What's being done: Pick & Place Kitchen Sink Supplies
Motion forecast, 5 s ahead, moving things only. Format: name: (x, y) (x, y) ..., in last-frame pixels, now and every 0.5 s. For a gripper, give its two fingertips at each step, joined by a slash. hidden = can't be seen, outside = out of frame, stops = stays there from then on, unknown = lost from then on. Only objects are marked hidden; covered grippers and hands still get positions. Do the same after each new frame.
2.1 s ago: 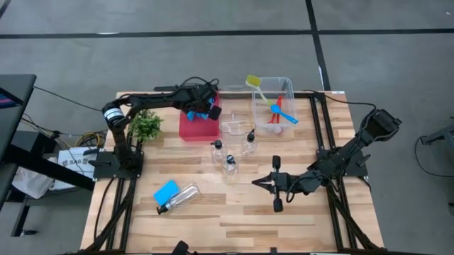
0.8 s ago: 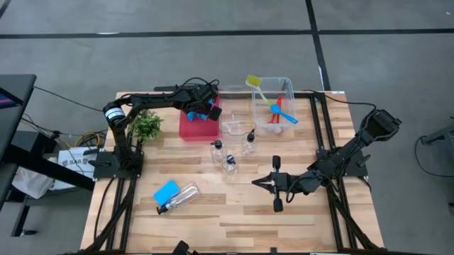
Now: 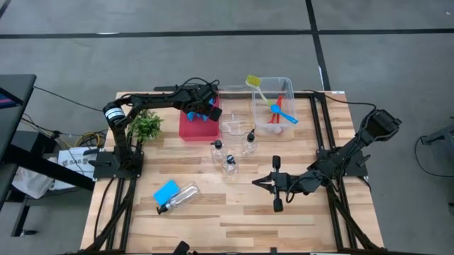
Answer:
blue sponge: (167, 193) (167, 193) (167, 193) (167, 193) (167, 193) (167, 193) (167, 193) (167, 193) (170, 192) (181, 188) (185, 181)
clear pump bottle: (180, 198) (180, 198) (180, 198) (180, 198) (180, 198) (180, 198) (180, 198) (180, 198) (182, 201) (189, 213) (197, 225)
left gripper: (204, 107)/(211, 110) (203, 107)/(212, 111) (203, 107)/(212, 111) (199, 105)/(209, 110) (188, 115)/(196, 120) (172, 147)/(177, 153) (168, 170)/(169, 177) (165, 193)/(160, 202) (168, 194)/(165, 202) (175, 189)/(177, 194) (179, 181)/(180, 186)

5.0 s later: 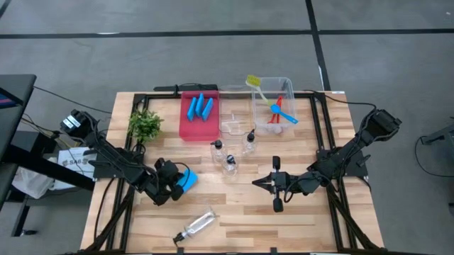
blue sponge: (185, 181) (190, 180) (195, 179) (201, 186) (204, 194) (205, 197) (205, 183) (198, 165) (189, 147) (182, 120) (188, 120)
clear pump bottle: (197, 225) (202, 235) (206, 242) (203, 237) (197, 227) (191, 217) (185, 208) (182, 202) (179, 195) (175, 189) (169, 180)
left gripper: (179, 181)/(180, 186) (185, 180)/(186, 184) (191, 178)/(192, 183) (199, 181)/(198, 184) (203, 186)/(201, 189) (203, 189)/(201, 192) (201, 176)/(201, 180) (193, 160)/(193, 163) (183, 143)/(183, 146) (176, 117)/(178, 119) (185, 117)/(187, 120)
right gripper: (252, 181)/(252, 183) (252, 181)/(252, 183) (252, 181)/(252, 183) (252, 181)/(252, 183) (252, 185)/(252, 186) (248, 194)/(248, 196) (236, 205)/(236, 206) (233, 206)/(233, 208) (232, 205)/(232, 206) stops

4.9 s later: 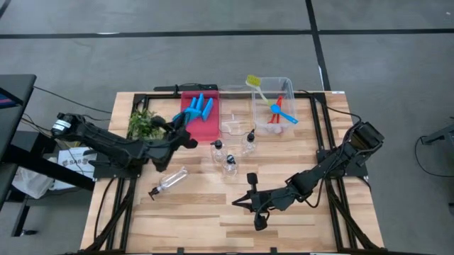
blue sponge: (187, 115) (195, 138) (203, 161) (211, 175) (217, 178) (217, 181) (217, 182) (219, 183) (222, 185) stops
clear pump bottle: (170, 181) (165, 172) (160, 164) (159, 162) (161, 164) (164, 169) (167, 175) (169, 179) (171, 182) stops
left gripper: (184, 113)/(186, 115) (191, 134)/(192, 137) (199, 156)/(199, 159) (208, 169)/(207, 172) (214, 173)/(212, 176) (213, 176)/(212, 179) (214, 177)/(212, 180) (216, 177)/(214, 181) (218, 180)/(216, 183) (220, 182)/(219, 185) (217, 189)/(216, 196)
right gripper: (231, 203)/(231, 204) (230, 201)/(230, 204) (228, 198)/(229, 204) (227, 194)/(228, 205) (227, 186)/(228, 203) (230, 187)/(230, 204) (229, 182)/(228, 197) (226, 178)/(225, 190) (227, 180)/(225, 189) (227, 183)/(225, 187) (225, 181)/(223, 184)

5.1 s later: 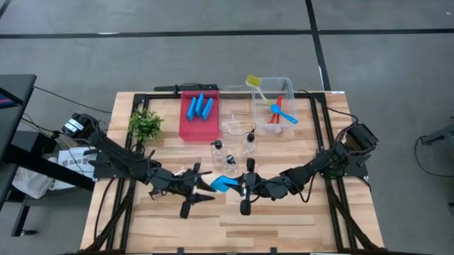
blue sponge: (224, 184) (224, 190) (224, 193) (223, 196) (223, 196) (224, 194) (223, 191) (218, 190) (198, 157) (192, 133) (196, 129)
clear pump bottle: (172, 183) (170, 178) (167, 174) (165, 170) (164, 168) (164, 168) (165, 169) (166, 172) (168, 177) stops
left gripper: (216, 191)/(216, 198) (216, 190)/(216, 198) (215, 190)/(214, 198) (213, 190)/(212, 199) (214, 191)/(213, 199) (217, 191)/(216, 198) (219, 188)/(218, 194) (214, 188)/(214, 191) (193, 157)/(193, 160) (188, 133)/(189, 137) (192, 128)/(193, 132)
right gripper: (225, 181)/(223, 183) (224, 186)/(222, 189) (224, 189)/(222, 192) (224, 192)/(221, 196) (224, 193)/(222, 196) (224, 190)/(222, 194) (223, 186)/(221, 191) (223, 187)/(222, 197) (222, 186)/(222, 201) (221, 188)/(222, 204) (222, 193)/(223, 209)

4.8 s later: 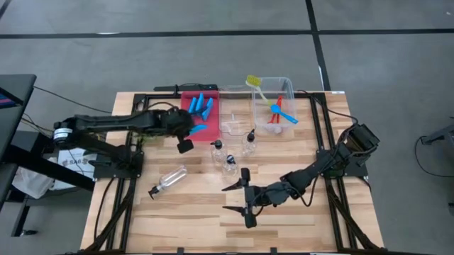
left gripper: (191, 129)/(192, 133) (194, 126)/(195, 130) (194, 125)/(195, 130) (195, 126)/(196, 131) (196, 128)/(197, 132) (196, 128)/(197, 132) (195, 126)/(197, 132) (194, 124)/(197, 133) (193, 121)/(197, 133) (183, 118)/(187, 131) (192, 178)/(189, 185)
right gripper: (221, 191)/(222, 207) (222, 196)/(223, 213) (221, 196)/(223, 212) (221, 194)/(223, 211) (221, 194)/(223, 211) (221, 194)/(223, 211) (221, 194)/(223, 211) (221, 194)/(223, 211) (221, 194)/(223, 211) (221, 194)/(223, 211) (231, 198)/(233, 216)

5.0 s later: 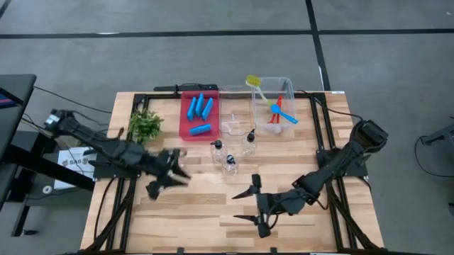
left gripper: (192, 178)/(189, 185) (187, 196)/(182, 203) (186, 194)/(182, 202) (177, 154)/(178, 165) (174, 130)/(177, 136) (176, 139)/(177, 147) stops
right gripper: (231, 198)/(233, 216) (245, 171)/(238, 186) (239, 176)/(235, 192) (244, 151)/(233, 161) (253, 137)/(243, 149) (261, 149)/(253, 159) (260, 135)/(249, 142) (256, 134)/(245, 143) (256, 130)/(245, 138) stops

